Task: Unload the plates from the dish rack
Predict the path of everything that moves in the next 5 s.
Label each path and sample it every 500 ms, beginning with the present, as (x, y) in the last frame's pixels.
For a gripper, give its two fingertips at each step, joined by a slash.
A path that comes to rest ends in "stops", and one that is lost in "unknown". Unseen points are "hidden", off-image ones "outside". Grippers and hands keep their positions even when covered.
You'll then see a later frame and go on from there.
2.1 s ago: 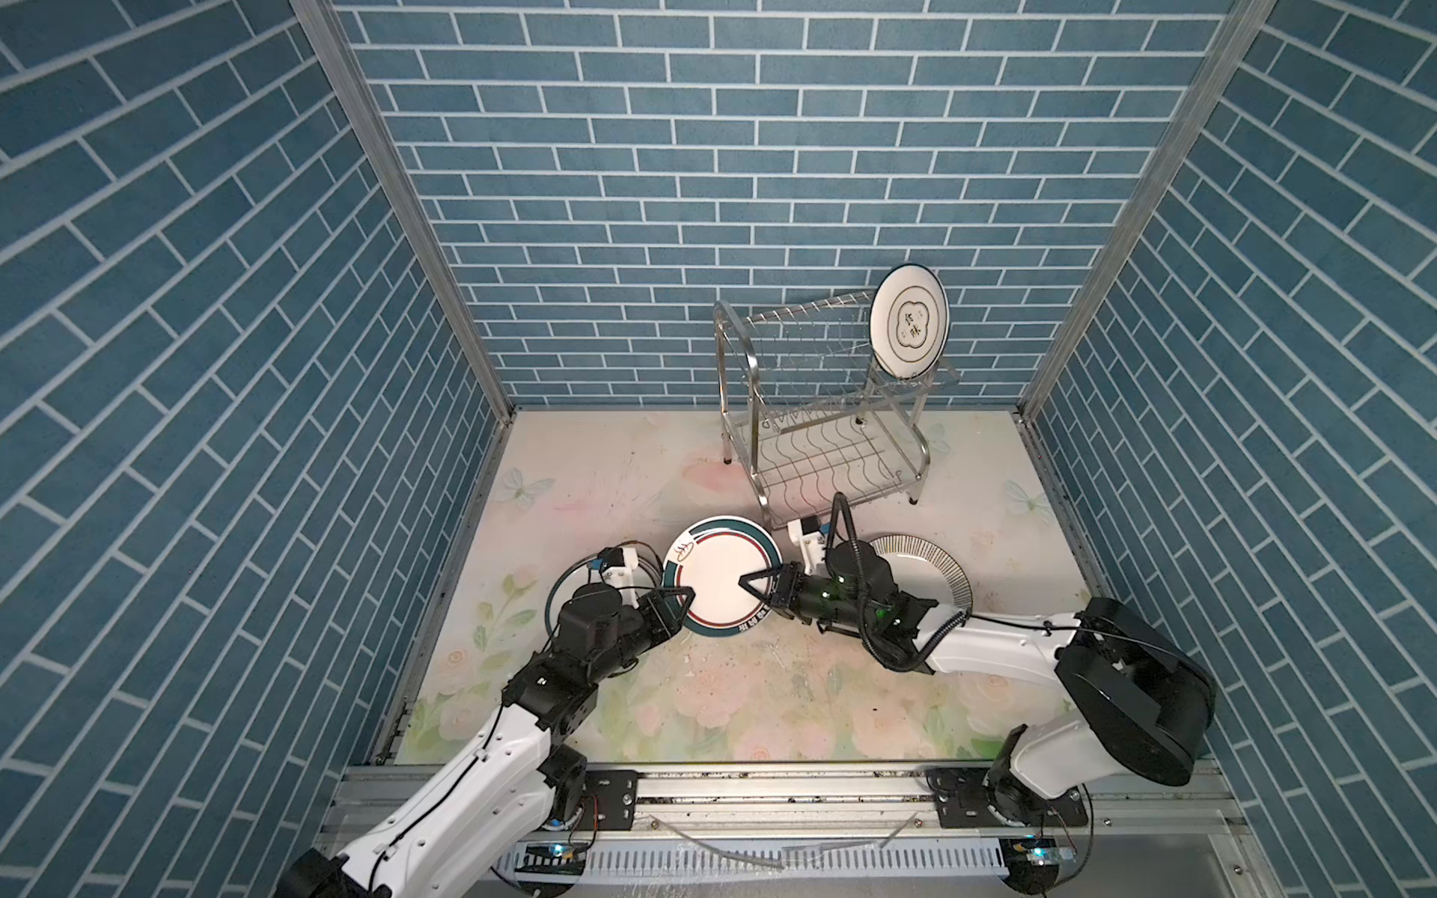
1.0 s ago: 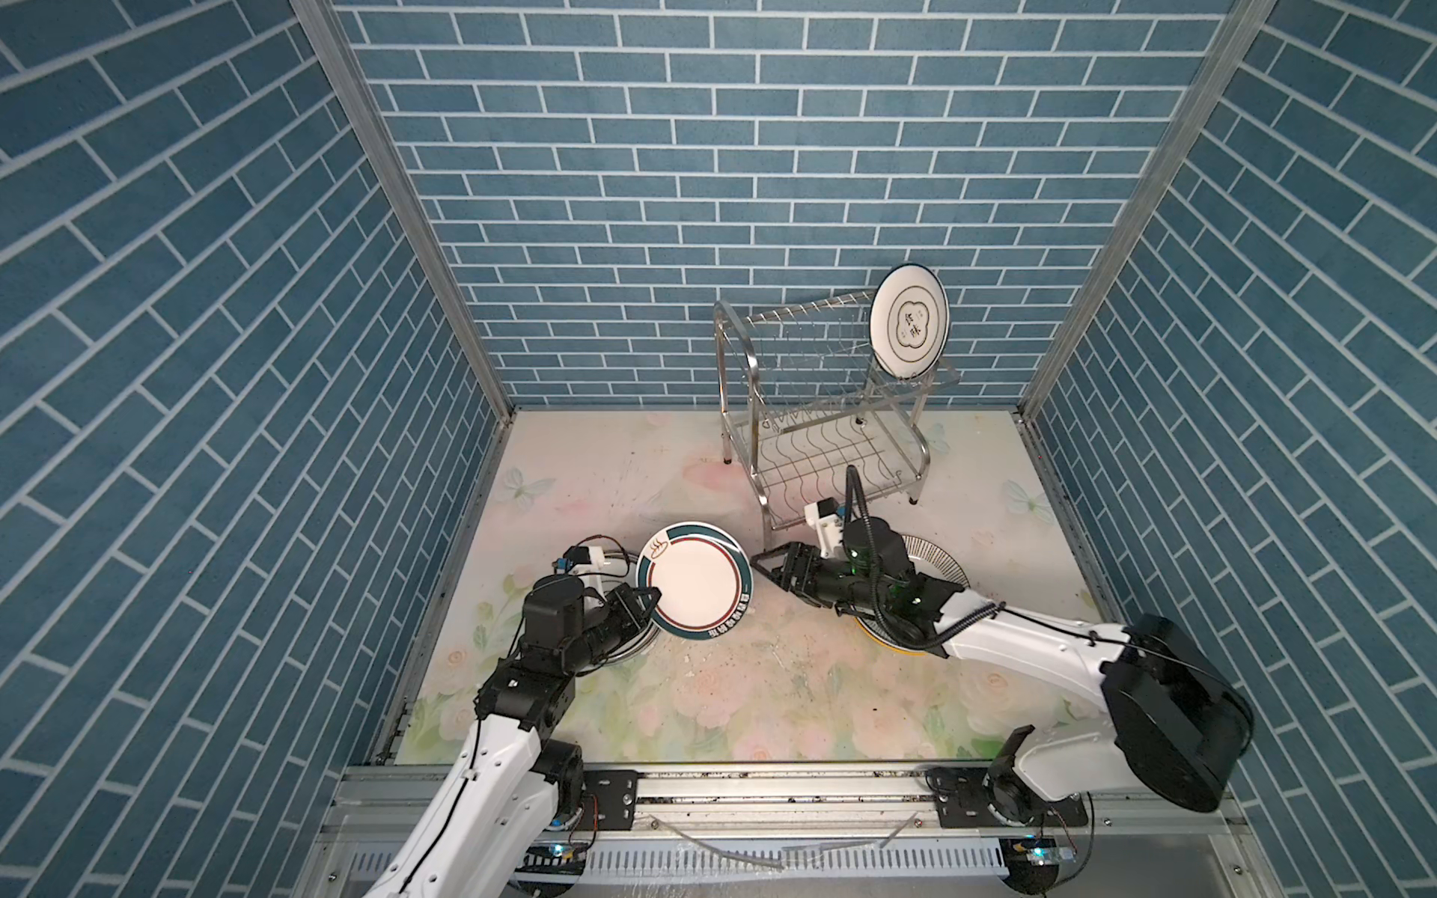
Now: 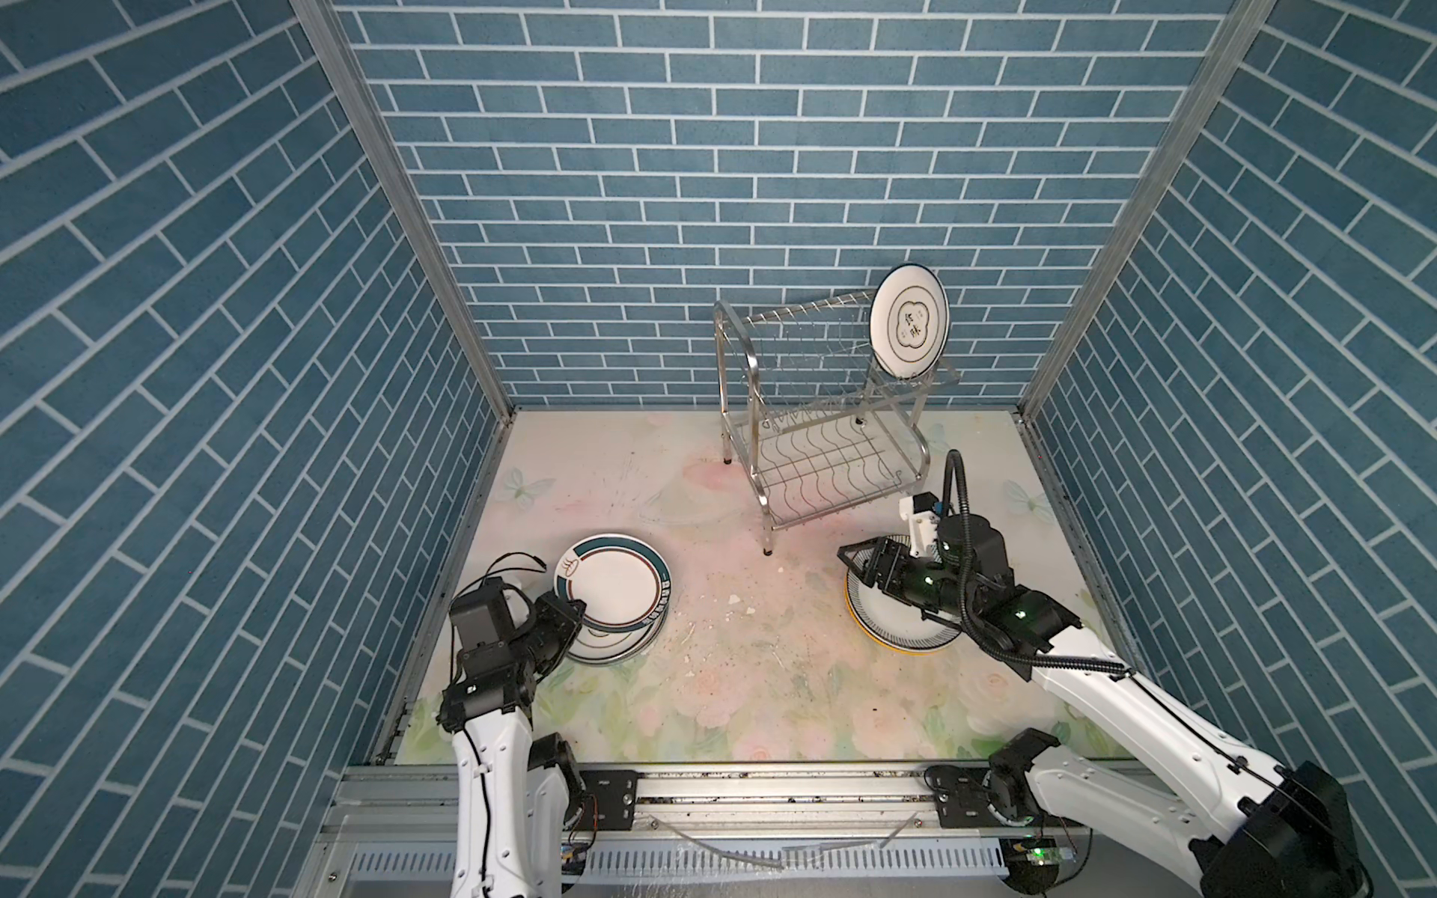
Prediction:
robot's left gripper: (582, 606)/(583, 603) (577, 618)/(578, 615) (567, 635)/(581, 609) (560, 647)/(579, 610) (549, 665)/(579, 612) (531, 633)/(568, 582) (598, 551)/(654, 528) (651, 541)/(709, 531) stops
robot's right gripper: (841, 551)/(864, 564) (859, 550)/(881, 563) (864, 549)/(886, 563) (872, 544)/(895, 558) (878, 541)/(900, 555) (923, 489)/(955, 510) (958, 356)/(1007, 383) (926, 324)/(971, 347) (920, 320)/(953, 336) (918, 329)/(938, 339) (918, 328)/(938, 338)

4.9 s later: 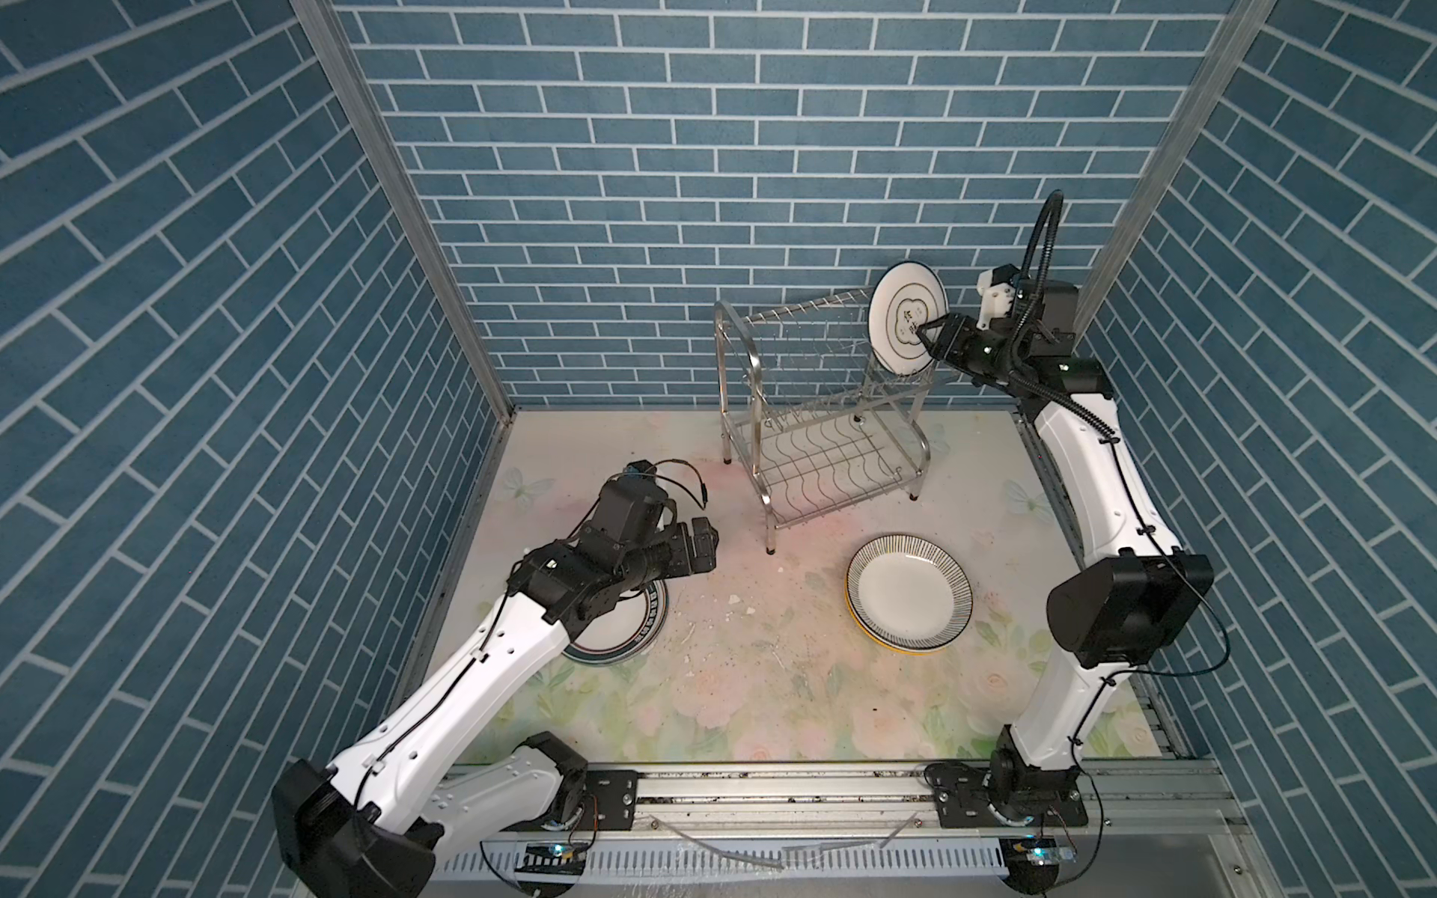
white plate with Chinese characters: (907, 319) (905, 319) (901, 319) (903, 318) (905, 316) (906, 315) (912, 321) (914, 301) (961, 265) (948, 373) (894, 555)
robot's left gripper: (659, 545)/(717, 537) (659, 548)/(717, 539) (660, 548)/(717, 540) (659, 554)/(716, 546) (659, 558)/(716, 549) (661, 557)/(717, 548) (660, 557)/(716, 548) (656, 559)/(712, 549) (639, 557)/(695, 545) (626, 592)/(682, 576) (634, 624)/(686, 606)
robot's right gripper: (917, 329)/(938, 340) (915, 328)/(932, 336) (904, 335)/(920, 342) (907, 335)/(920, 340) (914, 333)/(923, 335) (918, 335)/(923, 336) (926, 341)/(930, 341) (927, 322)/(932, 323) (952, 291)/(956, 292) (1022, 423)/(1027, 423) (910, 578)/(913, 579)

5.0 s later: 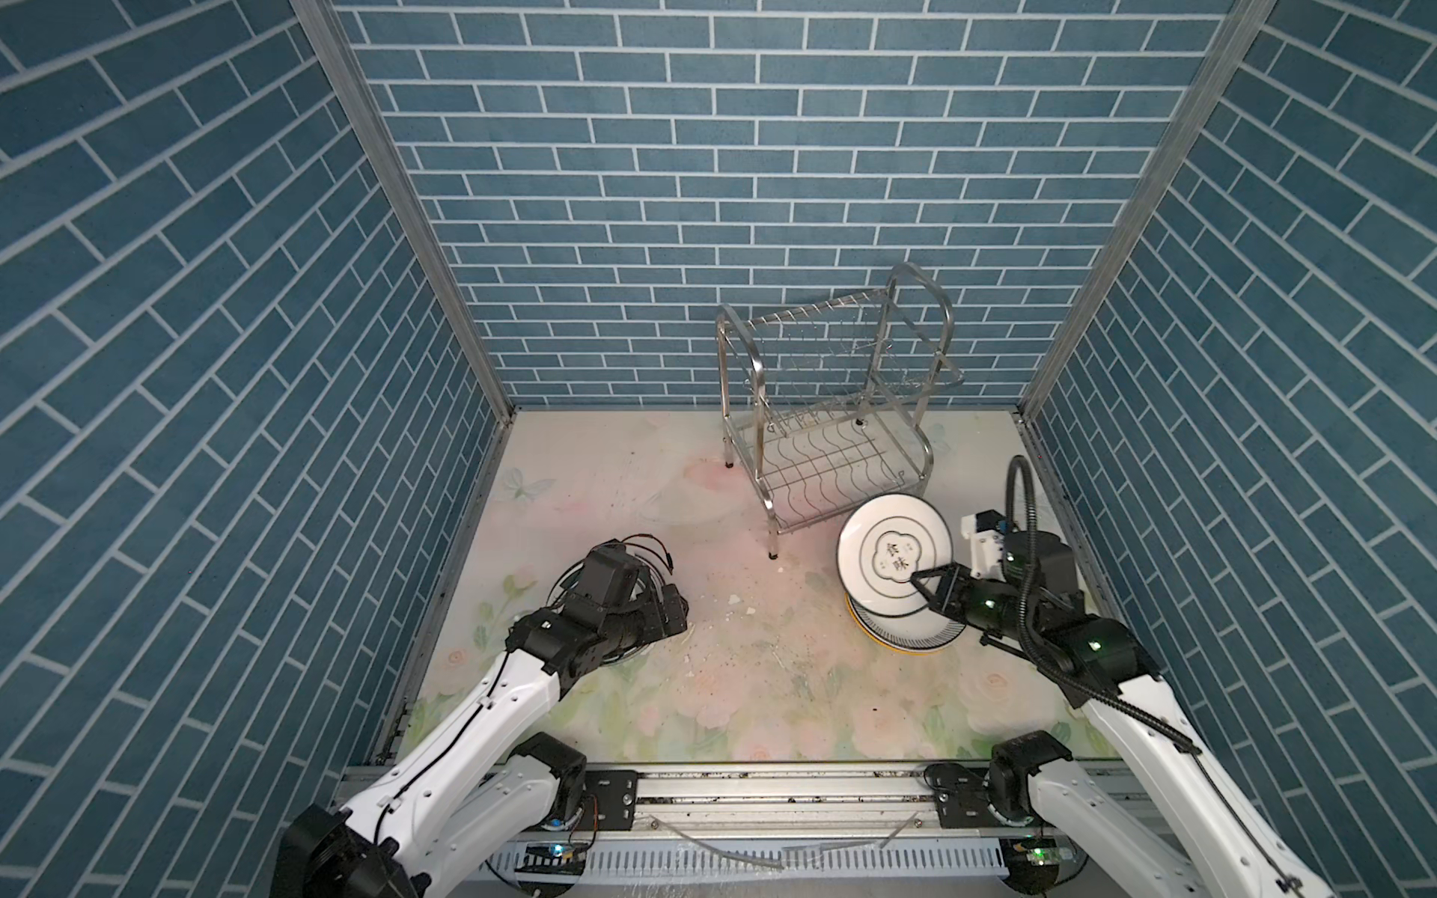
white plate with Chinese characters: (894, 555) (773, 561) (710, 559) (682, 558) (659, 569) (631, 588) (604, 589) (600, 597) stops
robot's left gripper: (634, 624)/(686, 606) (650, 621)/(692, 600) (653, 607)/(678, 587) (652, 583)/(659, 576) (647, 585)/(651, 581) (603, 607)/(605, 604) (578, 610)/(580, 607) (570, 627)/(579, 609) (559, 641)/(578, 608) (548, 655)/(577, 603) (505, 582)/(542, 533)
robot's right gripper: (909, 578)/(913, 579) (788, 580)/(791, 581) (725, 573)/(727, 575) (696, 578)/(698, 580) (689, 580)/(700, 590) (721, 566)/(743, 576) (798, 579)/(827, 588) (833, 577)/(864, 588) (868, 568)/(903, 583) (905, 556)/(940, 575) (1003, 513)/(1054, 554)

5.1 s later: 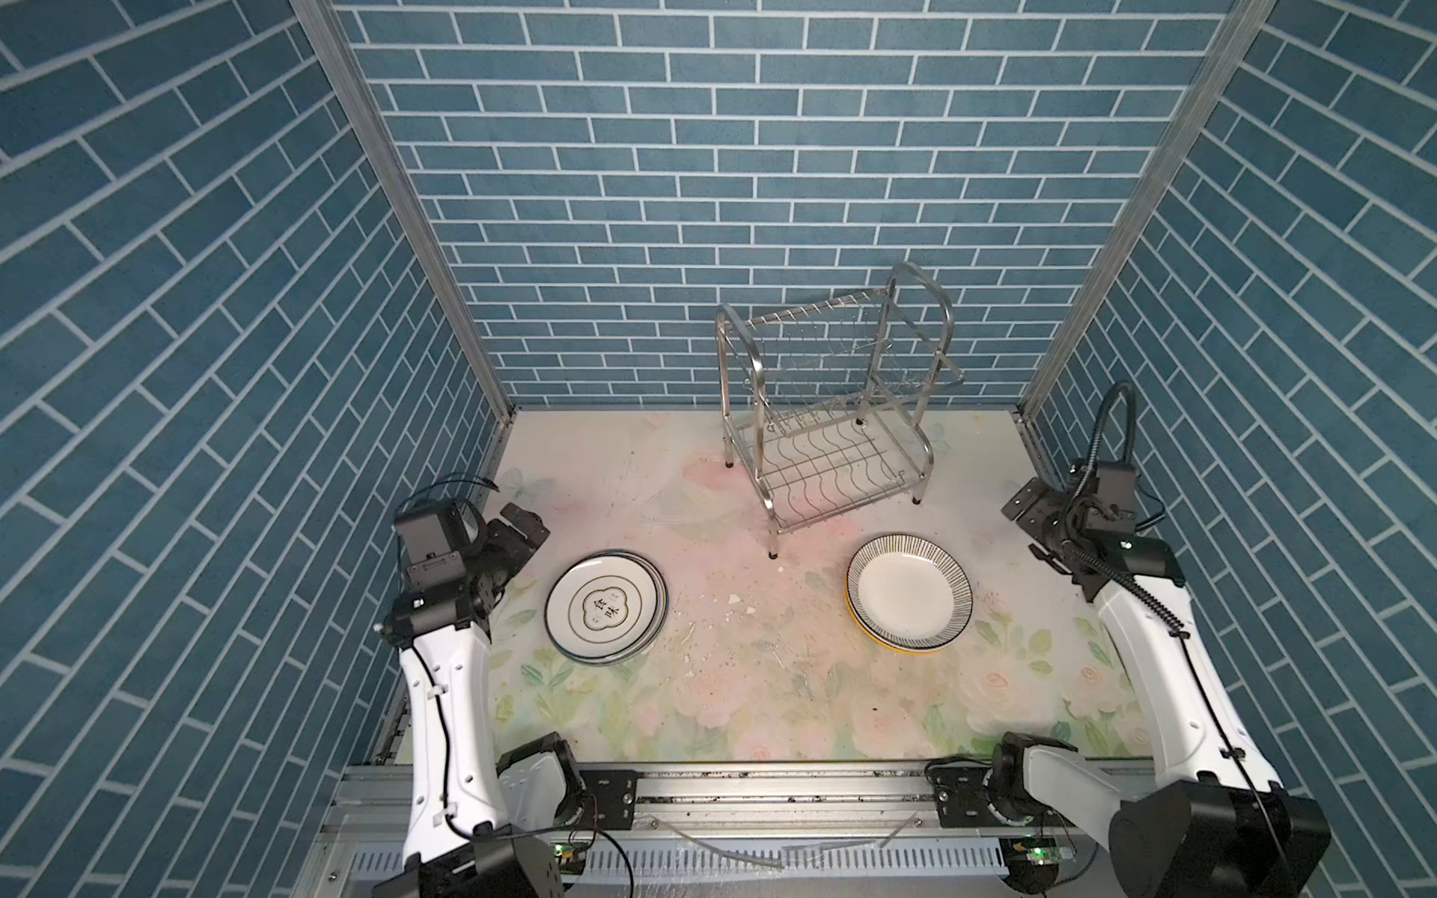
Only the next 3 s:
robot's left gripper: (496, 563)/(536, 515) (468, 494)/(521, 456) (511, 494)/(576, 481) (542, 531)/(603, 527) (557, 538)/(615, 538) (564, 530)/(620, 532) (566, 529)/(622, 532)
robot's right gripper: (1022, 497)/(1074, 539) (1086, 424)/(1154, 463) (1011, 459)/(1081, 470) (972, 512)/(1034, 519) (963, 521)/(1022, 527) (950, 534)/(1006, 539) (953, 536)/(1009, 541)

